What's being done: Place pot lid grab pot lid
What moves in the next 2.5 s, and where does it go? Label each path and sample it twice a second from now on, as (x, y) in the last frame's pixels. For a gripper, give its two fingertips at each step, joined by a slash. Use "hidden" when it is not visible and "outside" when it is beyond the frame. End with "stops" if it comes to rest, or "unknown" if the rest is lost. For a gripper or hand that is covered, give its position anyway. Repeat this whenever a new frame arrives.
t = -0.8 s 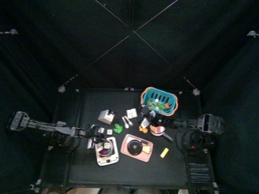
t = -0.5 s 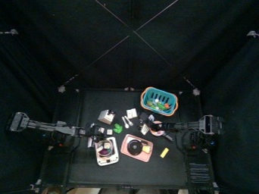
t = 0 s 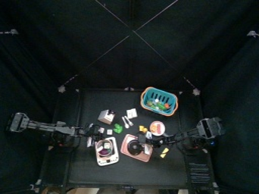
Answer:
robot's right gripper: (136, 147)/(137, 139) (134, 150)/(135, 141) (134, 151)/(134, 143) (133, 152)/(134, 143) stops

